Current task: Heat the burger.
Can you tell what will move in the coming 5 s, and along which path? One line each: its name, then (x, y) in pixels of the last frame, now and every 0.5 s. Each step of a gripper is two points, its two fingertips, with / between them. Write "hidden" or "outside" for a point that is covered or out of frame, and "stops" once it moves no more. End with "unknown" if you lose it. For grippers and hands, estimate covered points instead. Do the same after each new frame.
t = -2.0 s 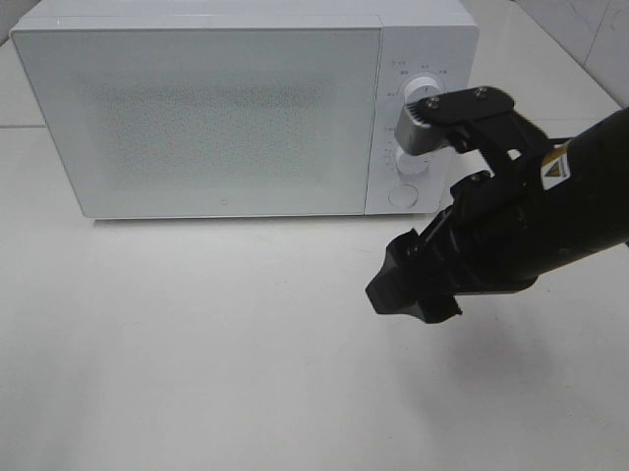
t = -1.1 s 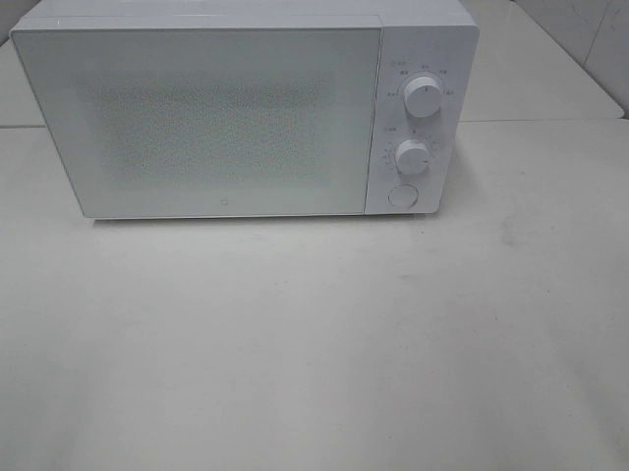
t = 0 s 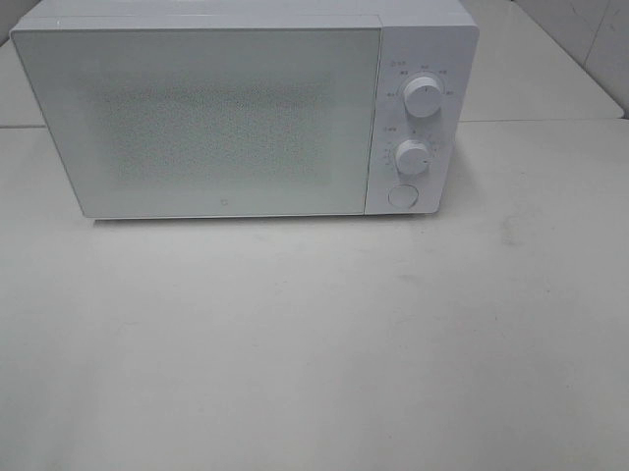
black gripper: outside outside outside outside (536, 109)/(540, 95) (484, 135)/(488, 122) (447, 177)/(453, 164) (425, 218)/(432, 211) (436, 220)/(441, 210) (443, 232)/(445, 222) (439, 243)/(439, 235)

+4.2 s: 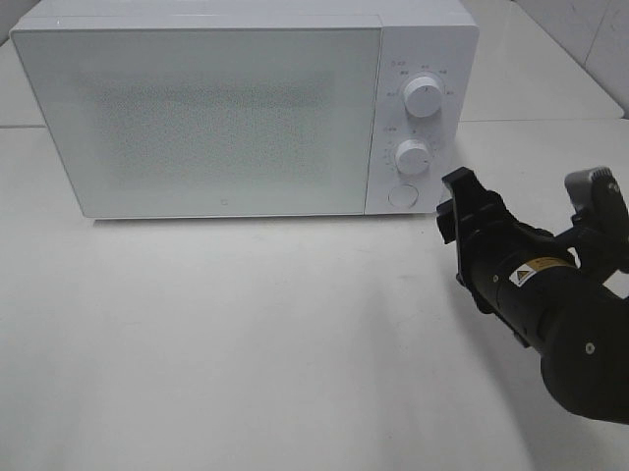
white microwave door: (209, 123) (209, 123) (209, 123) (209, 123) (209, 123) (209, 123) (209, 123) (209, 123) (208, 125) (174, 178) (135, 208)
black gripper: (441, 221)/(444, 209) (445, 242)/(446, 233) (432, 240)/(432, 231) (417, 214)/(417, 207) (395, 207)/(395, 201) (399, 199)/(399, 192) (400, 200)/(400, 193) (401, 200)/(401, 194) (400, 198)/(400, 192) stops

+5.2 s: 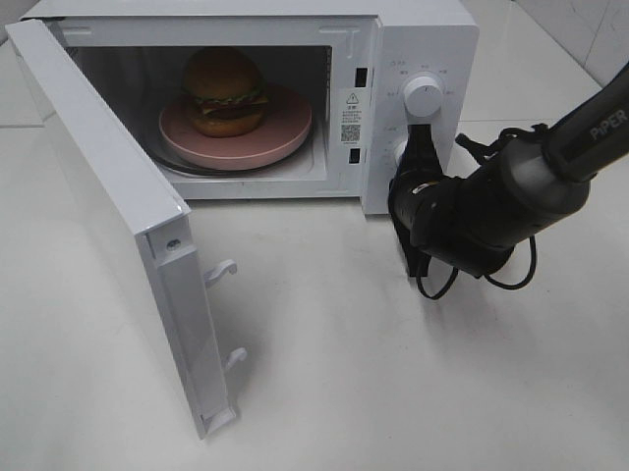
black gripper: (399, 192)/(399, 185) (402, 189)/(402, 181) (407, 207)/(411, 197) (385, 212)/(404, 193) (423, 229)/(442, 204) (460, 243)/(491, 218) (477, 245)/(517, 219) (490, 245)/(536, 216) (448, 230)/(487, 202) (405, 215)/(437, 187) (365, 202)/(392, 174)

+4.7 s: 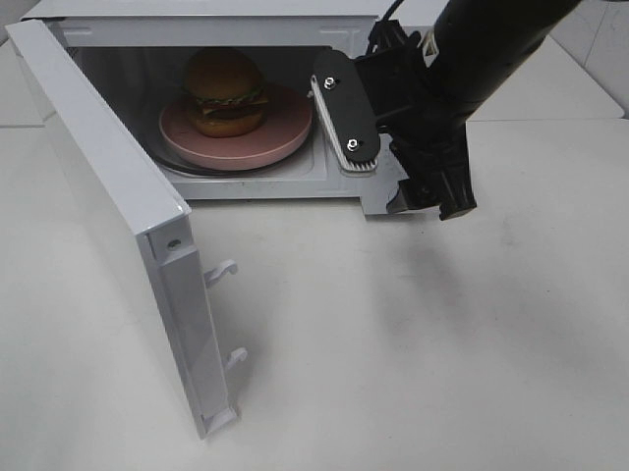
black gripper: (388, 209)/(418, 182) (350, 197)/(375, 169) (312, 185)/(334, 157) (281, 181)/(300, 150) (263, 183)/(280, 149) (250, 181)/(265, 147) (239, 172)/(254, 141) (234, 162)/(245, 145) (236, 160)/(244, 148) (243, 162)/(249, 153) (256, 171)/(262, 161)

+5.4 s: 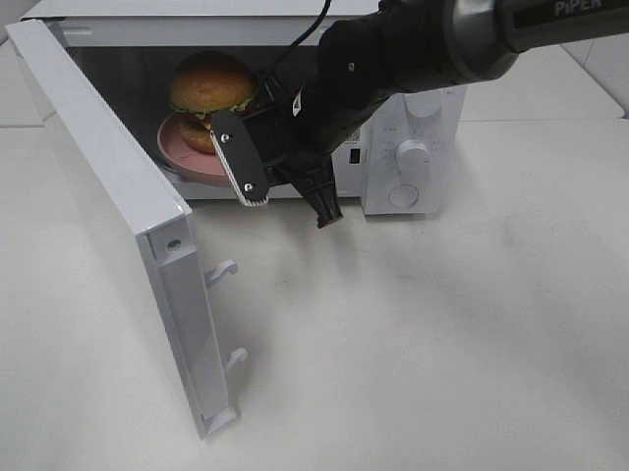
pink plate: (237, 141) (240, 151) (260, 164) (297, 181) (354, 220) (439, 250) (539, 257) (614, 218) (627, 196) (627, 222) (627, 282)
burger: (215, 104) (215, 118) (233, 129) (265, 139) (311, 171) (391, 193) (492, 190) (588, 151) (627, 130) hidden hidden
black gripper: (271, 179)/(277, 169) (286, 190)/(292, 179) (315, 206)/(321, 196) (356, 235)/(355, 224) (419, 289)/(410, 274) (517, 338)/(504, 316) (604, 366)/(591, 340) outside outside outside (627, 339)/(627, 319)

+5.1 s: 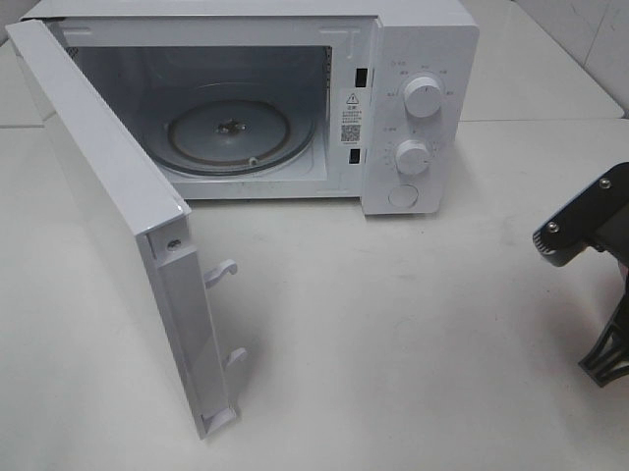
pink plate: (627, 294) (627, 334) (627, 339) stops
black gripper: (627, 339)/(627, 319) (611, 365)/(619, 343) (596, 369)/(612, 343) (563, 359)/(586, 328) (543, 361)/(560, 319) outside outside outside outside outside outside

